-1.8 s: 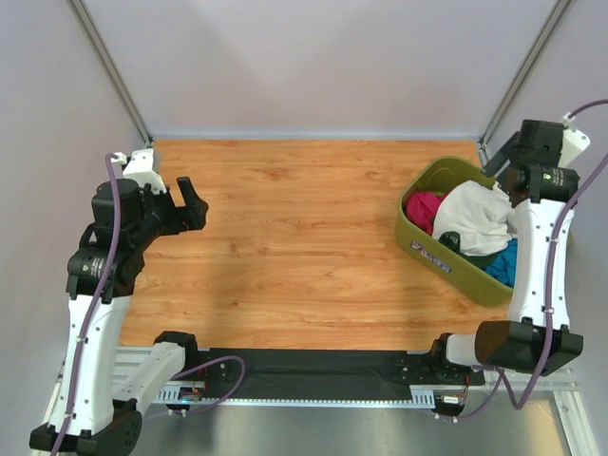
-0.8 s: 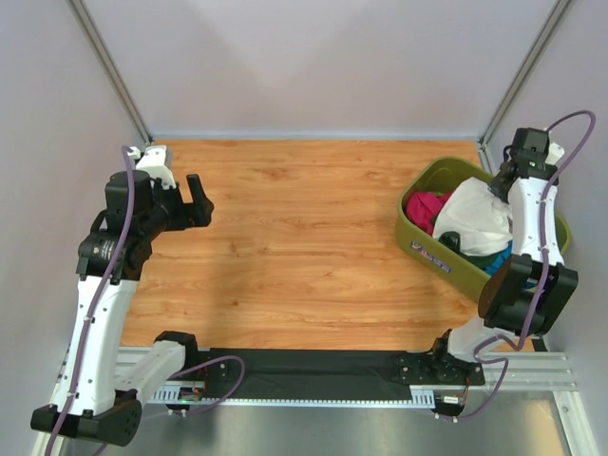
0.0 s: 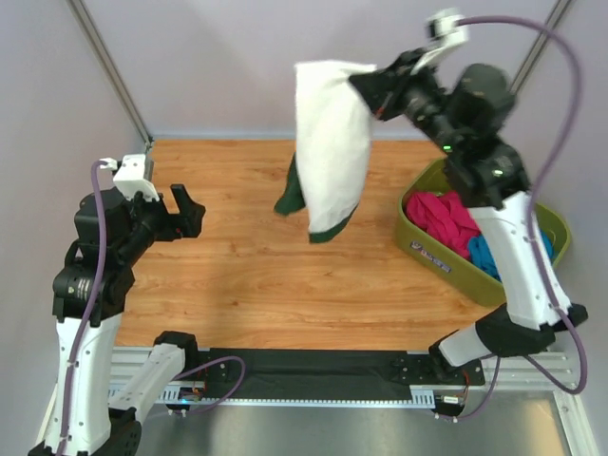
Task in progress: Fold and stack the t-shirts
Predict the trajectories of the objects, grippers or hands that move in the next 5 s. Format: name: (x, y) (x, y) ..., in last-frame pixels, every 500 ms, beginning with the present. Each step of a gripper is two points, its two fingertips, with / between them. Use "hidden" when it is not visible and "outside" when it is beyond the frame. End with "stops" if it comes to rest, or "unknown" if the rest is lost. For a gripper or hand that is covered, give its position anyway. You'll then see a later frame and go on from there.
white and green t-shirt: (329, 150) (277, 248) (273, 256) (273, 255) (273, 254) (274, 252) (268, 247) (258, 241) (257, 240) (260, 239) (293, 231)
robot's left gripper: (168, 207)/(204, 206) (172, 221)/(208, 220) (238, 264)/(265, 256) (267, 296)/(292, 288) (270, 289)/(296, 285) (284, 277)/(284, 277) (277, 213)/(277, 213) (234, 193)/(234, 193) (231, 193)/(231, 193) (226, 192)/(226, 192) (246, 184)/(246, 184)
robot's right gripper: (352, 76)/(353, 76) (295, 227)/(324, 220) (334, 218)/(368, 217) (352, 241)/(385, 241) (349, 250)/(381, 250) (348, 251)/(379, 252) (336, 247)/(364, 247) (274, 263)/(301, 249) (240, 274)/(268, 256) (267, 253)/(267, 253) (344, 183)/(344, 183)

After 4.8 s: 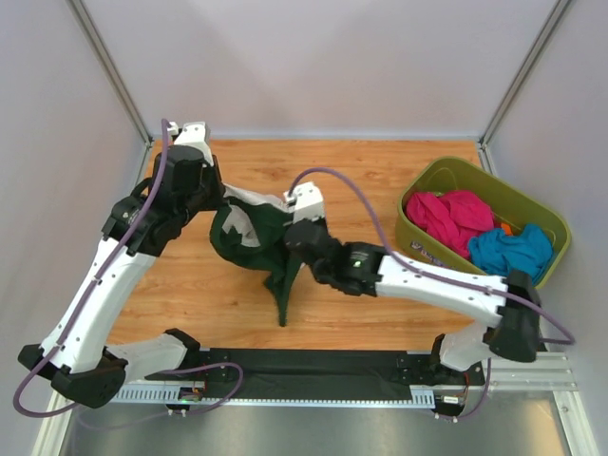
white and green t-shirt: (264, 238) (310, 229) (304, 241) (295, 257) (296, 259) (296, 259) (296, 259) (296, 258) (295, 257) stops
olive green bin of clothes: (481, 231) (481, 231) (481, 231) (481, 231) (481, 231) (481, 231) (481, 231) (481, 231) (481, 226) (482, 213) (483, 209)
robot's left gripper: (225, 187)/(225, 187) (276, 194)/(276, 194) (231, 228)/(231, 228) (207, 260)/(217, 254) (212, 248)/(236, 235) (271, 213)/(298, 214) (286, 220)/(307, 226) (288, 222)/(288, 222) (249, 187)/(249, 187) (235, 196)/(235, 196) (227, 191)/(227, 191)
robot's right gripper: (302, 226)/(302, 226) (371, 142)/(371, 142) (282, 151)/(282, 151) (238, 186)/(238, 186) (249, 199)/(274, 180) (341, 215)/(375, 210) (367, 208)/(402, 209) (359, 217)/(391, 222) (363, 224)/(390, 230) (376, 197)/(401, 204) (369, 232)/(390, 237)

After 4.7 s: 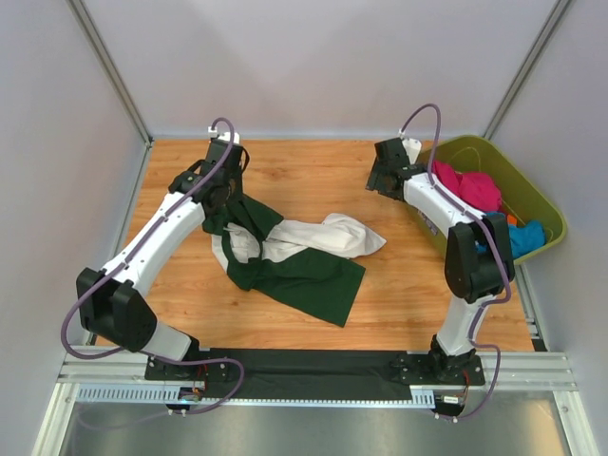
white and green t-shirt: (292, 256) (292, 256) (292, 256) (293, 242) (296, 226) (273, 201) (239, 197) (268, 226) (275, 238) stops
robot's left gripper: (233, 193)/(233, 193) (228, 193)/(228, 193) (228, 196)/(228, 196) (224, 197)/(224, 197) (192, 128)/(192, 128) (132, 95)/(132, 95) (45, 65)/(45, 65) (174, 91)/(174, 91) (210, 142)/(210, 142) (234, 150)/(234, 150) (237, 116)/(237, 116)
robot's right gripper: (375, 188)/(397, 195) (373, 238)/(393, 244) (376, 242)/(389, 246) (382, 236)/(382, 236) (390, 133)/(390, 133) (419, 99)/(419, 99) (407, 121)/(407, 121) (400, 149)/(400, 149) (398, 174)/(398, 174) (387, 176)/(387, 176) (389, 174)/(389, 174)

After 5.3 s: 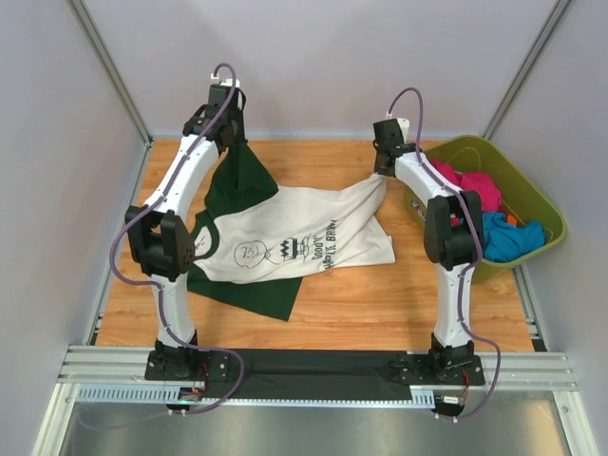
white and green t-shirt: (276, 238) (279, 242) (279, 245) (279, 245) (279, 245) (279, 244) (279, 211) (280, 155) (287, 164) (289, 178) (286, 184)
robot's left gripper: (237, 138)/(237, 138) (264, 187)/(264, 187) (238, 213)/(268, 205) (202, 204)/(222, 183) (201, 210)/(216, 188) (213, 201)/(213, 201) (195, 155)/(195, 155) (133, 95)/(133, 95) (120, 106)/(120, 106) (139, 117)/(139, 117) (141, 140)/(141, 140)
robot's right gripper: (388, 171)/(388, 171) (392, 174)/(392, 174) (391, 175)/(391, 175) (391, 175)/(391, 175) (391, 175)/(391, 175) (392, 175)/(392, 175) (393, 156)/(393, 156) (437, 82)/(437, 82) (464, 87)/(464, 87) (461, 98)/(461, 98) (459, 100)/(459, 100)

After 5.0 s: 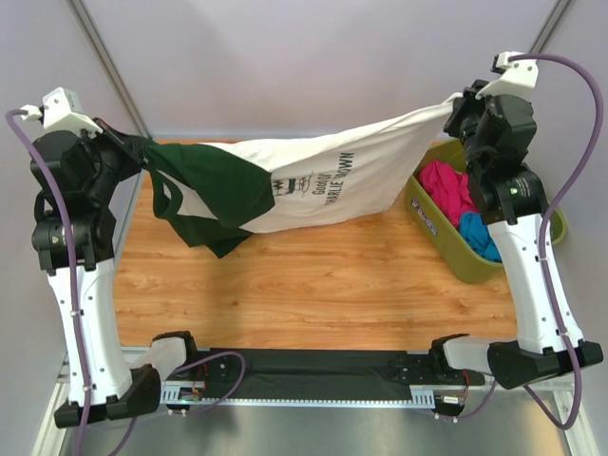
white and green t-shirt: (286, 181) (290, 222) stops
robot's left gripper: (141, 137)/(141, 137) (169, 188)/(169, 188) (181, 217)/(181, 217) (175, 209)/(196, 190) (202, 235)/(222, 219) (200, 227)/(213, 215) (201, 216)/(213, 206) (202, 218)/(208, 212) (199, 219)/(207, 212) (196, 220)/(202, 215) (204, 216)/(204, 216)
robot's right gripper: (459, 99)/(459, 99) (411, 144)/(411, 144) (371, 170)/(371, 170) (370, 162)/(370, 162) (372, 166)/(372, 166) (374, 168)/(374, 168) stops

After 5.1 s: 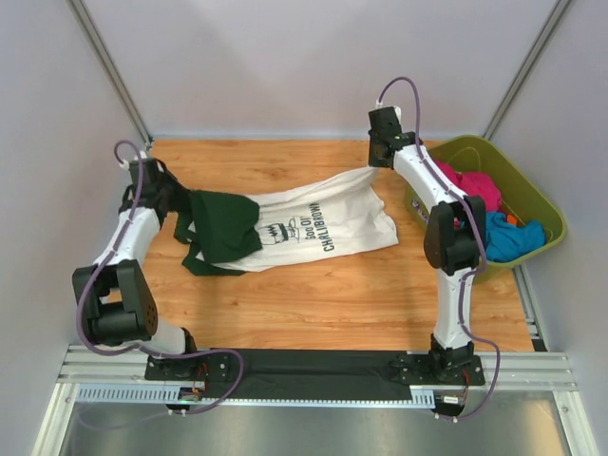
white and green t-shirt: (287, 225) (277, 182) (271, 146) (276, 156) (282, 178) (280, 202) (268, 176) (253, 123) (267, 175) (280, 241) (269, 238)
robot's left gripper: (190, 192)/(190, 192) (152, 132)/(152, 132) (103, 87)/(103, 87) (91, 81)/(91, 81) (71, 139)/(71, 139) (91, 136)/(91, 136) (127, 76)/(127, 76) (104, 64)/(104, 64) (55, 130)/(55, 130) (86, 123)/(86, 123) (153, 162)/(153, 162)
robot's right gripper: (381, 162)/(381, 162) (415, 95)/(415, 95) (460, 59)/(460, 59) (484, 69)/(484, 69) (516, 101)/(516, 101) (493, 113)/(493, 113) (434, 75)/(434, 75) (449, 70)/(449, 70) (520, 98)/(520, 98) (489, 109)/(489, 109) (417, 150)/(417, 150)

